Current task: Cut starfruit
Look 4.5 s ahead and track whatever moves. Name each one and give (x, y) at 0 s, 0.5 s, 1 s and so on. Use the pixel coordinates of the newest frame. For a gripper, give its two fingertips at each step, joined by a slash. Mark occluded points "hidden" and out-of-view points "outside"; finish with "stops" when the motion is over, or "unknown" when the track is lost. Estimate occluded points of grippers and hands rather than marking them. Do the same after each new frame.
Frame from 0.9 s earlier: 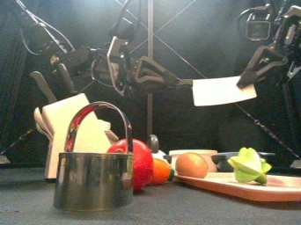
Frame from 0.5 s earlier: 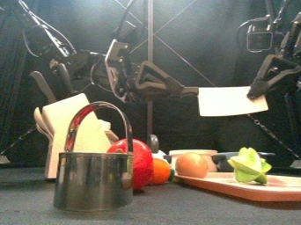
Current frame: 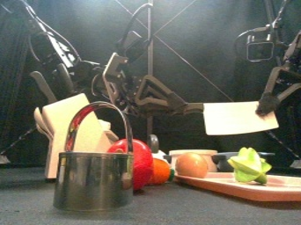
white cleaver with dark handle: (234, 117) (234, 127) (235, 132) (234, 141) (234, 146) (233, 149) (232, 155) (231, 154) (230, 141) (230, 130)
left gripper: (188, 106)/(184, 112) (188, 114)/(184, 121) (188, 119)/(185, 125) (188, 128)/(184, 134) (187, 133)/(183, 139) (187, 135)/(183, 140) (186, 139)/(182, 144) (185, 138)/(181, 144) (184, 126)/(180, 132) (185, 116)/(182, 122)
right gripper: (259, 115)/(257, 111) (261, 128)/(259, 124) (263, 133)/(260, 129) (263, 144)/(260, 140) (264, 148)/(261, 145) (265, 154)/(262, 150) (267, 159)/(263, 155) (267, 159)/(263, 155) (263, 146)/(259, 142) (260, 134)/(257, 130)

